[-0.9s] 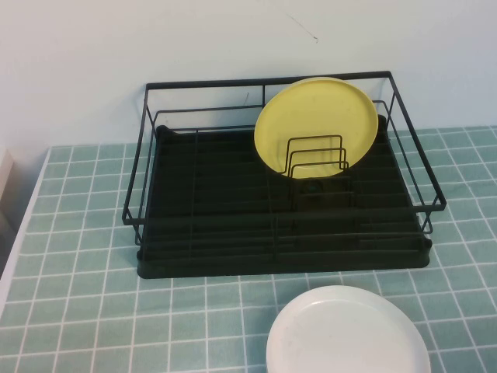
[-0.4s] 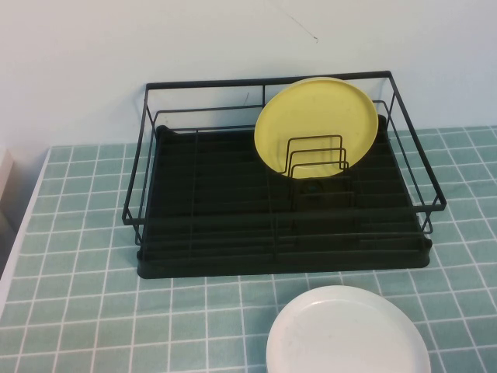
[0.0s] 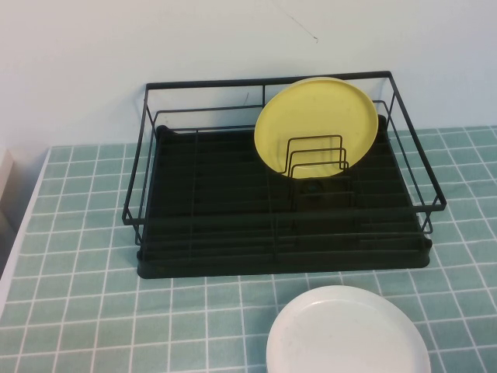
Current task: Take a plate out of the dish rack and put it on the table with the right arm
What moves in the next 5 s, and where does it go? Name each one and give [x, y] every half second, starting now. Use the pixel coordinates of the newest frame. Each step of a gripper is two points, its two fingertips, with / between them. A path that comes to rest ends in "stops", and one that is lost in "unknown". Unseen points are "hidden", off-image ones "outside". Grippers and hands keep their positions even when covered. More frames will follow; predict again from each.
yellow plate: [316, 127] [316, 127] [316, 127] [316, 127] [316, 127] [316, 127] [316, 127] [316, 127] [313, 121] [376, 69] [431, 149]
robot's right gripper: outside outside outside outside outside outside [443, 75]/[459, 37] [348, 96]/[360, 66] [344, 98]/[353, 82] outside outside

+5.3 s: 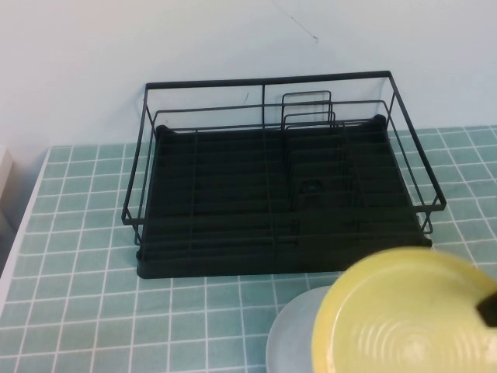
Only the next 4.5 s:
yellow plate: [415, 340] [370, 333] [345, 329] [347, 346] stops
robot's right gripper: [493, 299]/outside [428, 294]/[431, 291] [398, 292]/[401, 289] [429, 299]/[441, 276] [459, 182]/[459, 181] outside outside outside outside outside

